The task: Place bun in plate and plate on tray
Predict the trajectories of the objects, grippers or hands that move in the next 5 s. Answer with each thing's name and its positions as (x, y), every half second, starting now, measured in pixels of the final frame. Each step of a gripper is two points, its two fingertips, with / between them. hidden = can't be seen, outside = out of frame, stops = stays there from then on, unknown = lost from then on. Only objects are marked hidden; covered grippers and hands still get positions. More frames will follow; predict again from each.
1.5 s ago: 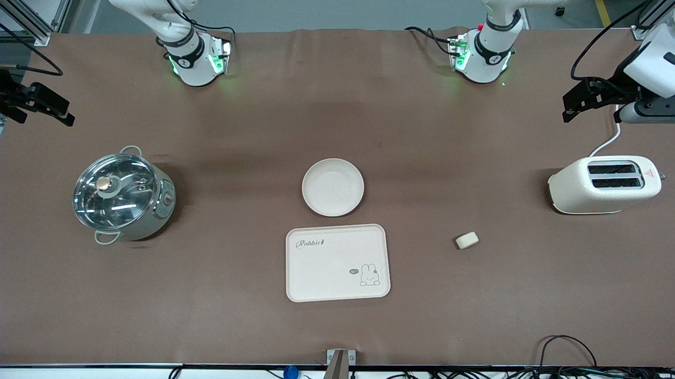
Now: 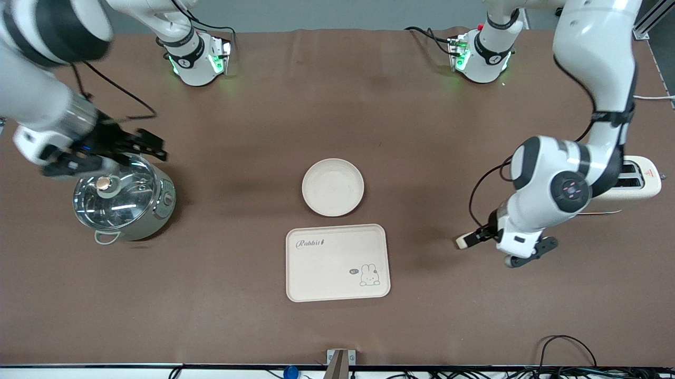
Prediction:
small cream bun: (467, 240) hidden hidden hidden hidden hidden (339, 184) (339, 184) (339, 184) (344, 191) (352, 198)
round cream plate: (333, 187) (333, 187) (333, 187) (333, 187) (333, 187) (333, 187) (333, 187) (333, 187) (334, 187) (338, 193) (345, 200)
robot's left gripper: (470, 241)/(496, 228) (452, 247)/(476, 234) (457, 244)/(470, 237) (409, 226)/(418, 221) (344, 188)/(353, 181) (328, 190)/(346, 175) (366, 208)/(392, 190) (480, 203)/(517, 189) (550, 154)/(595, 149) (575, 110)/(622, 109) (570, 108)/(617, 108)
robot's right gripper: (131, 163)/(165, 158) (210, 184)/(239, 177) (255, 200)/(283, 197) (262, 197)/(288, 194) (277, 185)/(302, 184) (277, 187)/(302, 187) (286, 185)/(311, 185) (290, 188)/(310, 188) (302, 187)/(309, 187) (305, 188)/(306, 188) (314, 192)/(315, 192)

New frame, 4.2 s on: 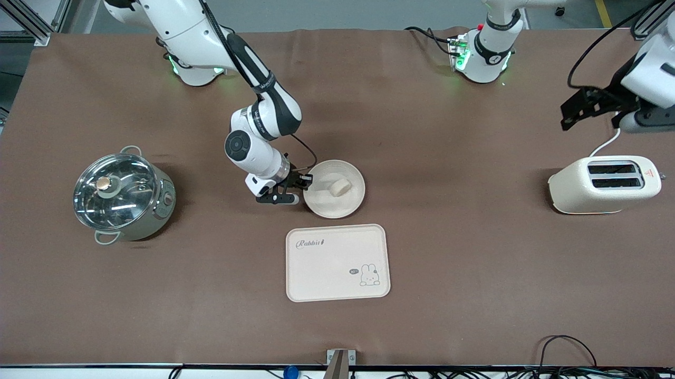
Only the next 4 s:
small cream bun: (340, 187) (348, 194) (356, 203) (349, 237) (344, 251) (340, 254) stops
round cream plate: (334, 189) (341, 197) (349, 205) (342, 238) (338, 254) (336, 259) stops
robot's left gripper: (564, 128)/(611, 126) (572, 108)/(619, 108) (570, 108)/(617, 108) stops
robot's right gripper: (305, 188)/(306, 188) (308, 187)/(309, 187) (319, 199)/(320, 199) (313, 234)/(314, 234) (306, 250)/(307, 250) (302, 255)/(307, 256) (277, 244)/(302, 245) (216, 233)/(246, 234) (80, 183)/(119, 183)

